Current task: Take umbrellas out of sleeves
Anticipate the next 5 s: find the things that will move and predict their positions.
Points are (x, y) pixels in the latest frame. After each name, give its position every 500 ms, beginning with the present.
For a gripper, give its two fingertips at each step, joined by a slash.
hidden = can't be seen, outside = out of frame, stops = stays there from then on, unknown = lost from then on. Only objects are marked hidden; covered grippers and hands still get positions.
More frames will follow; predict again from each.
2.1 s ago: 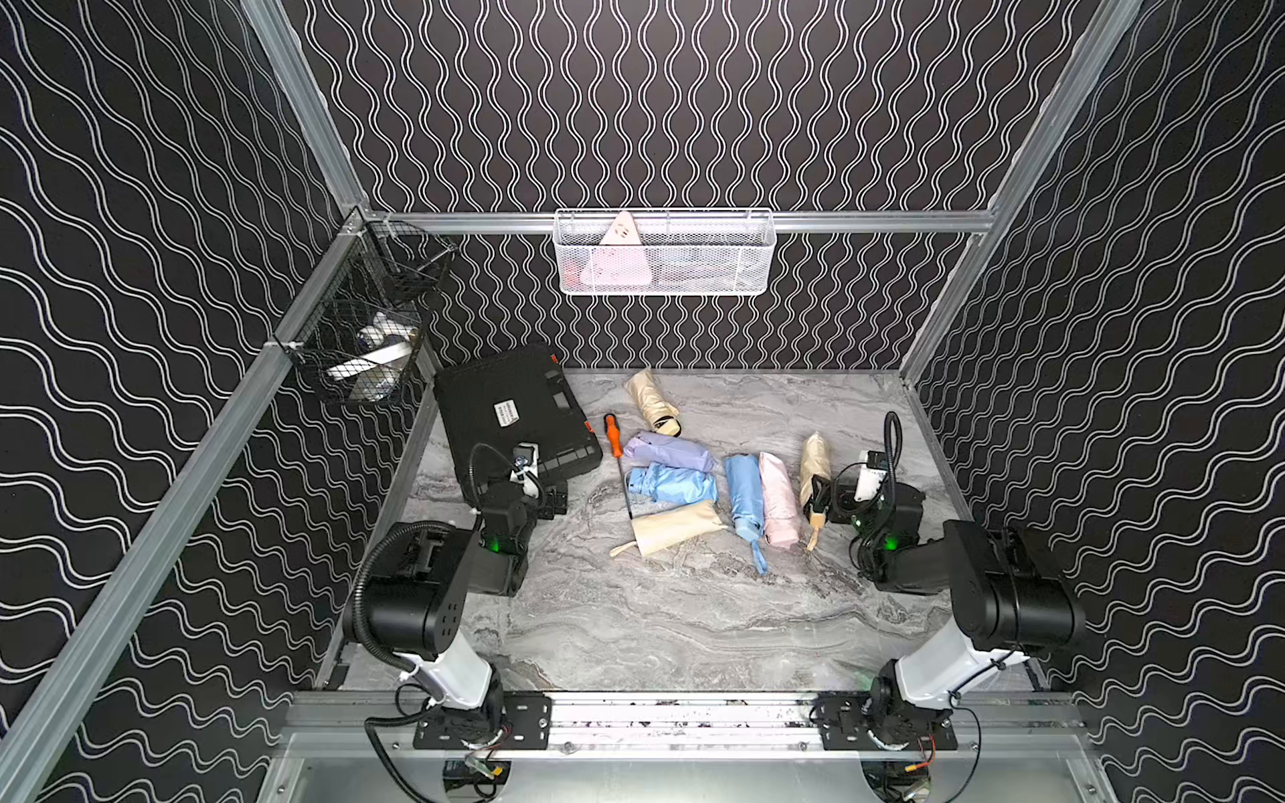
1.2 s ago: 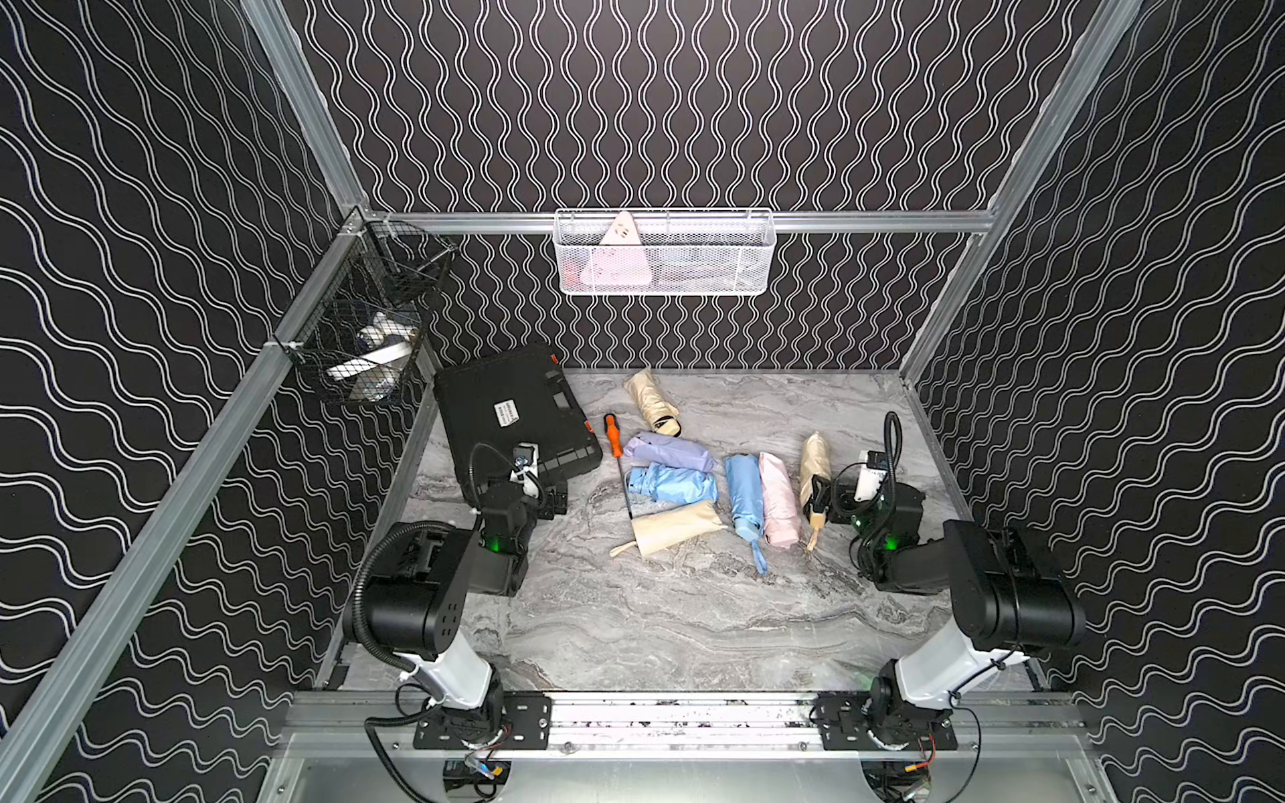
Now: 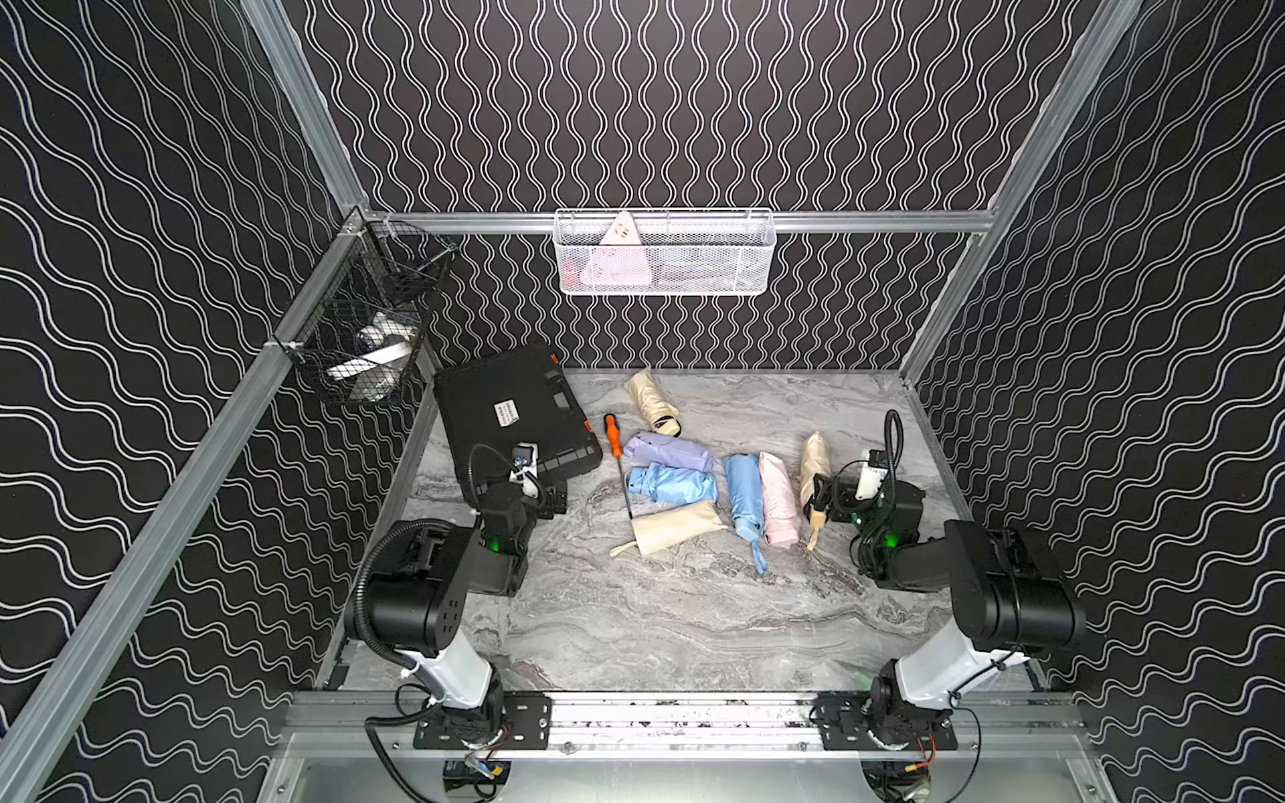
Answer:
robot's left gripper: (513, 468)/(562, 472) (509, 458)/(558, 460) (506, 458)/(556, 452) (534, 439)/(584, 433) (585, 468)/(632, 461) (619, 508)/(663, 503) (649, 520)/(691, 518) (652, 522)/(693, 520) stops
robot's right gripper: (817, 477)/(860, 483) (821, 467)/(864, 473) (842, 415)/(885, 433) (848, 401)/(885, 433) (787, 433)/(830, 457) (780, 477)/(827, 497) (803, 481)/(849, 506) (803, 473)/(844, 496) (801, 476)/(839, 496) (801, 477)/(833, 493) (811, 483)/(831, 492)

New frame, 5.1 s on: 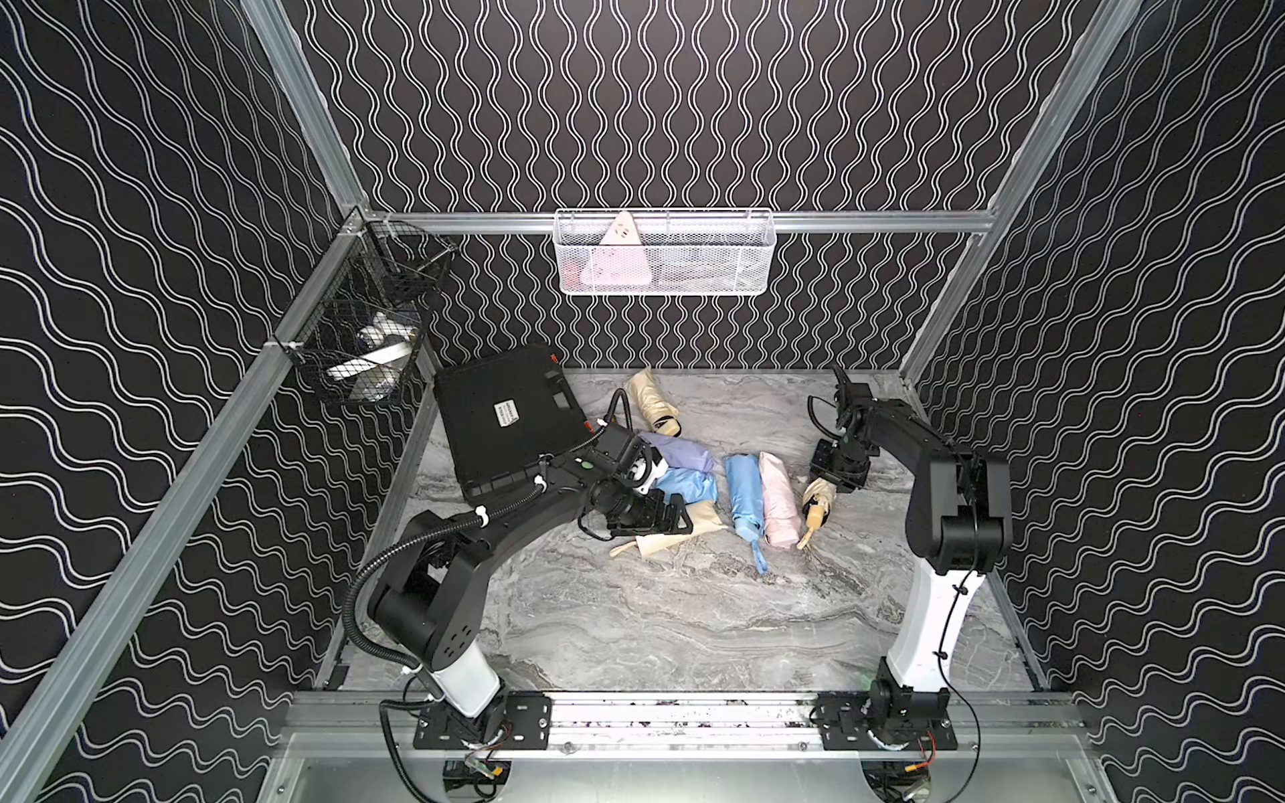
beige folded umbrella: (825, 478) (820, 459) (807, 434) (768, 450) (729, 466) (700, 477) (692, 480) (687, 479) (682, 480) (678, 481) (670, 487)
beige umbrella sleeve: (827, 470) (822, 451) (809, 426) (768, 441) (726, 456) (696, 467) (688, 470) (683, 469) (678, 470) (674, 471) (666, 478)
robot's left gripper: (651, 531)/(692, 529) (649, 527)/(690, 524) (651, 513)/(688, 504) (652, 493)/(676, 469) (671, 466)/(683, 438) (676, 459)/(686, 434) (682, 452)/(686, 431) (683, 454)/(686, 437) (684, 452)/(686, 441) (679, 450)/(680, 440) (669, 461)/(673, 449)
robot's right gripper: (812, 481)/(830, 490) (824, 456)/(842, 466) (792, 429)/(803, 440) (737, 447)/(746, 457) (710, 460)/(719, 470) (679, 474)/(687, 483) (673, 477)/(680, 486) (662, 475)/(670, 484) (659, 474)/(671, 488) (677, 459)/(700, 479) (715, 444)/(744, 466)

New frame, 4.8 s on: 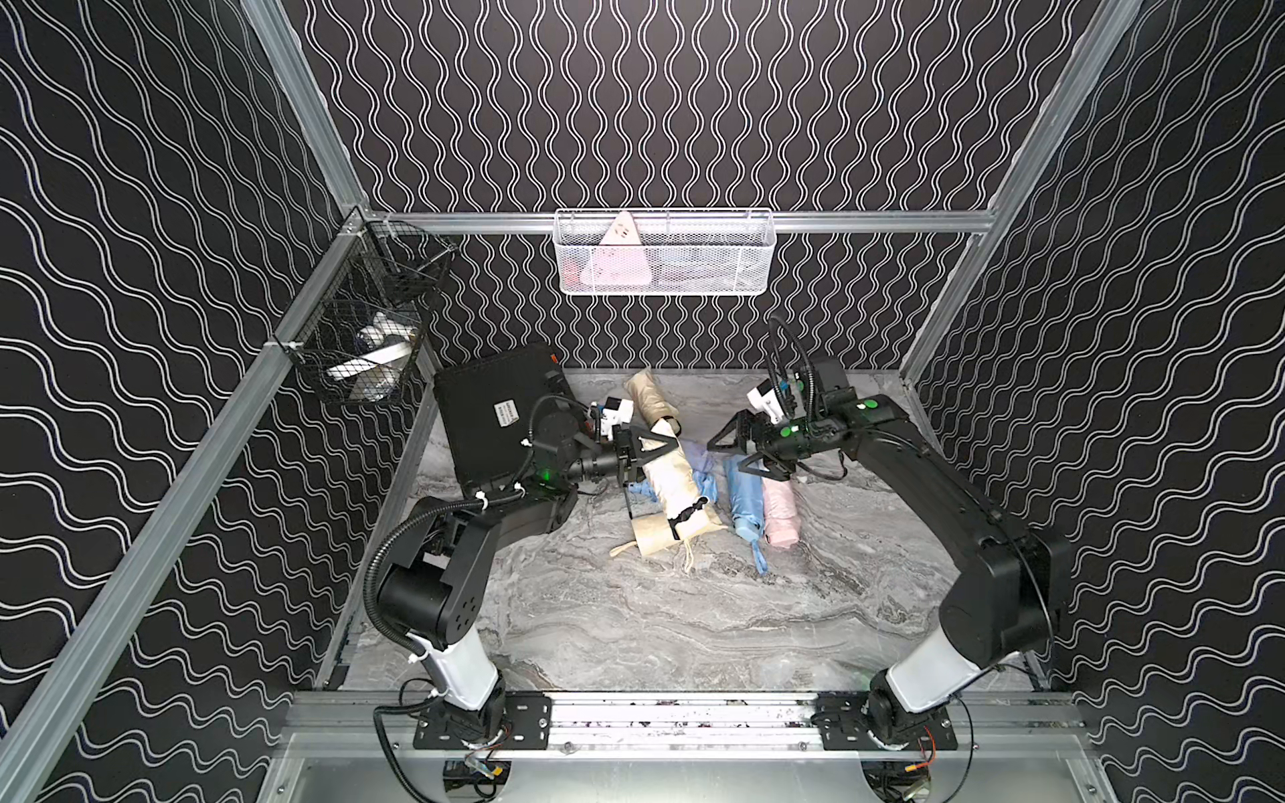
beige folded umbrella: (675, 482) (663, 495) (667, 479) (661, 465) (656, 457) stops
beige umbrella sleeve: (671, 472) (659, 487) (660, 471) (652, 457) (644, 449) stops
robot's left gripper: (674, 453)/(676, 442) (657, 470)/(664, 459) (651, 459)/(655, 446) (632, 447)/(636, 432) (623, 430)/(624, 414) stops
robot's right gripper: (709, 447)/(738, 468) (720, 442)/(749, 465) (727, 454)/(752, 478) (723, 465)/(737, 485) (707, 478)/(720, 496) (685, 476)/(695, 491) (673, 469)/(682, 483) stops

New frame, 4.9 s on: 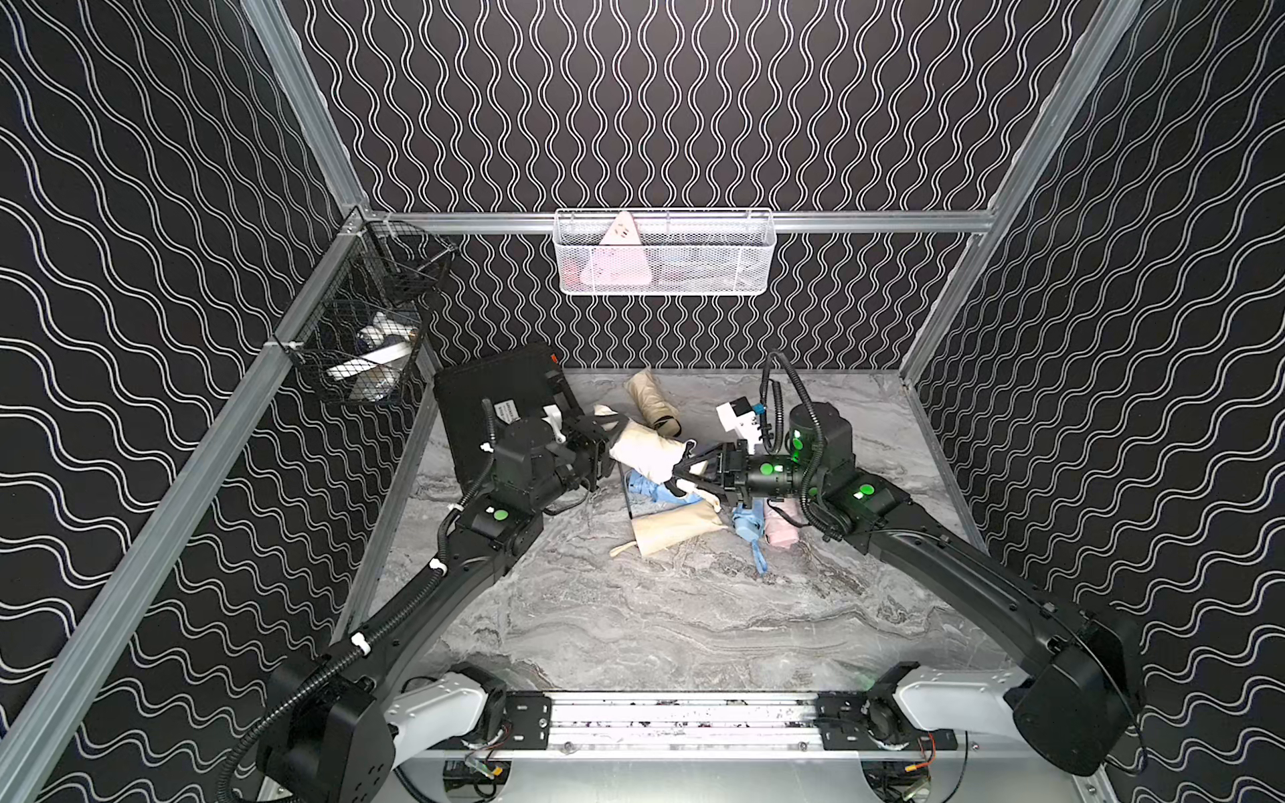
beige folded umbrella: (653, 454) (669, 444) (693, 432) (700, 434) (696, 445) (692, 456) (689, 471) (684, 482) (679, 481) (677, 472) (678, 450)
beige umbrella sleeve: (642, 448) (659, 440) (682, 427) (688, 429) (683, 440) (677, 452) (673, 467) (668, 478) (665, 475) (663, 467) (666, 450)
robot's left gripper: (626, 435)/(627, 418) (630, 452)/(635, 418) (634, 447)/(655, 418) (649, 449)/(661, 423) (656, 435)/(664, 411) (651, 447)/(661, 425) (652, 450)/(660, 430) (652, 470)/(658, 452) (651, 470)/(653, 460) (649, 461)/(651, 453) (651, 441)/(650, 431)
robot's right gripper: (674, 469)/(679, 478) (690, 459)/(694, 467) (735, 437)/(737, 446) (735, 451)/(736, 460) (726, 455)/(726, 463) (725, 464)/(725, 472) (727, 480)/(728, 488) (725, 488)/(725, 495) (718, 490)/(719, 497) (723, 471)/(729, 490) (724, 462)/(727, 483)

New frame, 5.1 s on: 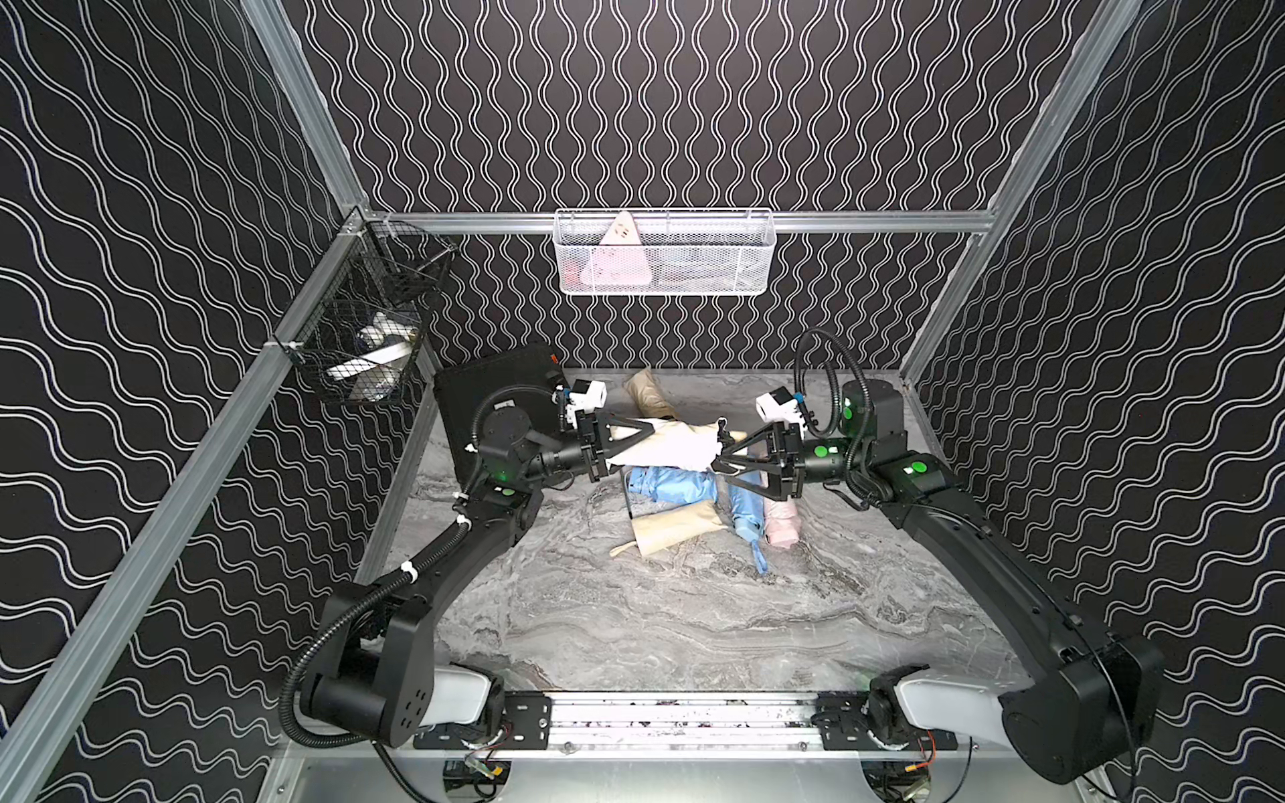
robot's left gripper: (653, 439)/(652, 429) (657, 440)/(656, 431) (658, 442)/(657, 432) (658, 443)/(658, 433) (659, 443)/(658, 433) (658, 444)/(657, 434) (649, 458)/(652, 434) (636, 470)/(644, 449) (633, 470)/(642, 453) (628, 467)/(638, 450) (628, 462)/(631, 457)

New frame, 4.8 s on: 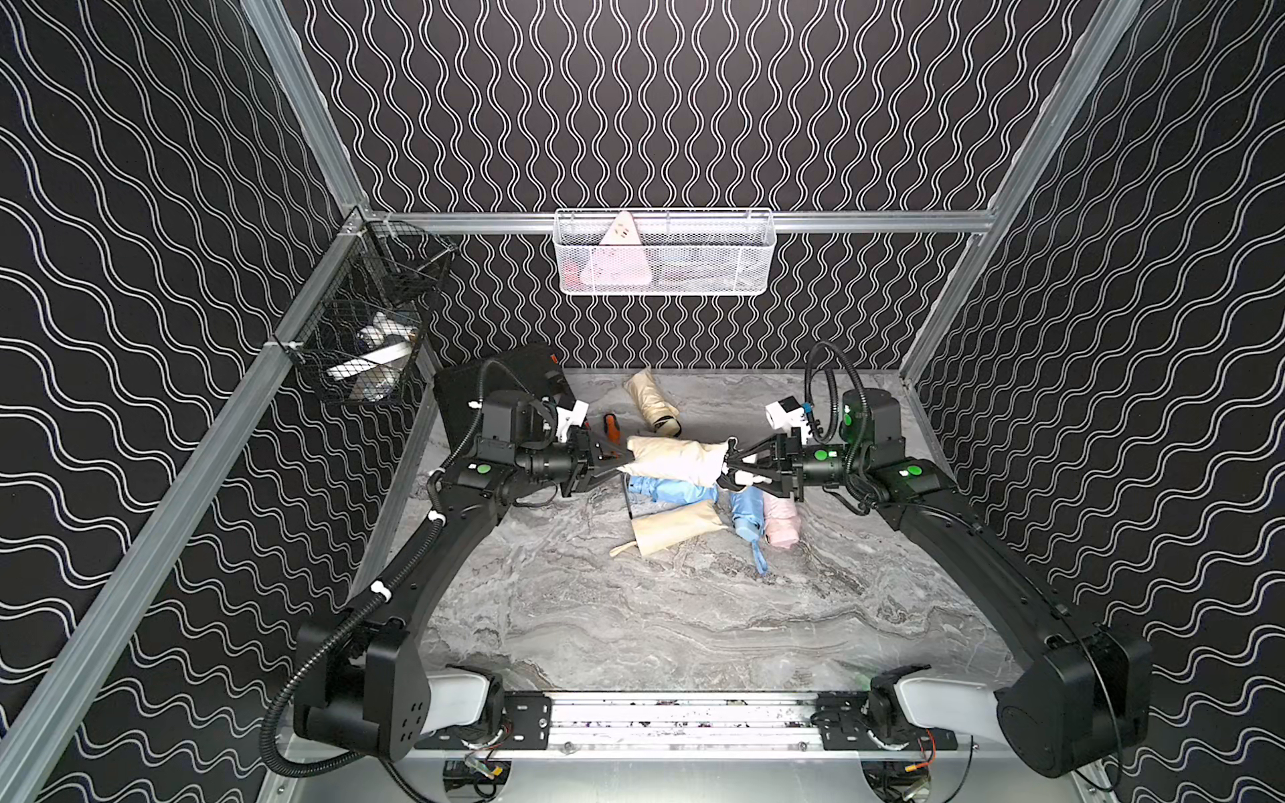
beige folded umbrella: (689, 464) (687, 464) (694, 453) (710, 434) (700, 439) (703, 445) (708, 456) (709, 484) (703, 532) (695, 553) (689, 574)
beige umbrella sleeve: (671, 460) (666, 460) (649, 451) (631, 465) (624, 510) (661, 555) (689, 566) (685, 582) (679, 598) stops
robot's left gripper: (627, 465)/(633, 455) (627, 461)/(628, 459) (596, 457)/(597, 456) (586, 463)/(588, 462) (592, 481)/(594, 480) (639, 529)/(641, 528) (668, 549)/(669, 548) (645, 582)/(646, 581) (636, 596)/(638, 595) stops
robot's right gripper: (729, 461)/(731, 471) (729, 461)/(731, 471) (731, 460)/(733, 469) (754, 423)/(761, 431) (736, 439)/(740, 448) (740, 443)/(745, 452) (742, 453)/(748, 461) (742, 482)/(748, 490) (736, 527)/(743, 536) (728, 545)/(734, 555) (718, 563)/(724, 573)

